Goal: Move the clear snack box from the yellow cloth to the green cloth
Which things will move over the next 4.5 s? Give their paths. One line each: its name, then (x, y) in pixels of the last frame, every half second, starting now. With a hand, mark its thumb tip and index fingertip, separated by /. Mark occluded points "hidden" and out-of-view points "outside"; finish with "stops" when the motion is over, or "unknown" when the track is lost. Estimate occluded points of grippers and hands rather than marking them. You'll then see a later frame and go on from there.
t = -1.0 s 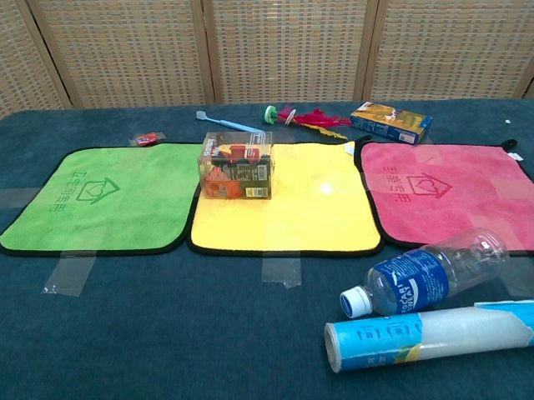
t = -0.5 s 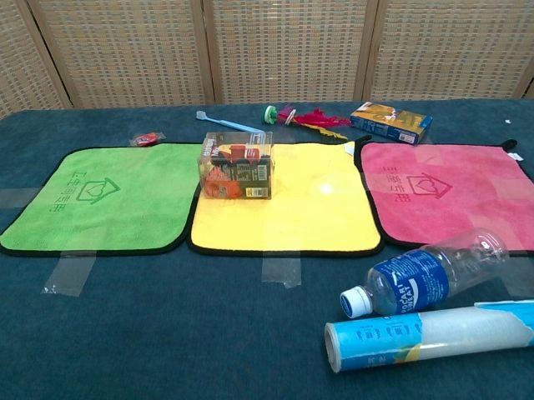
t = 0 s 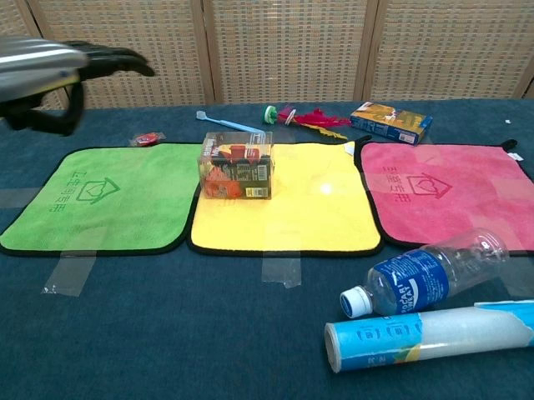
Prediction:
clear snack box: (236, 165) (236, 165) (236, 165) (236, 165) (218, 164) (191, 162) (156, 163) (120, 165) (100, 168) (103, 167)
five-fingered robot hand: (67, 131)/(72, 127) (250, 143)/(254, 137) (281, 182)/(296, 180) (275, 181)/(286, 182) (254, 174)/(260, 175) (225, 165)/(231, 164) (190, 159)/(196, 158) (154, 158)/(159, 156) (131, 147)/(139, 142) (83, 131)/(112, 34)

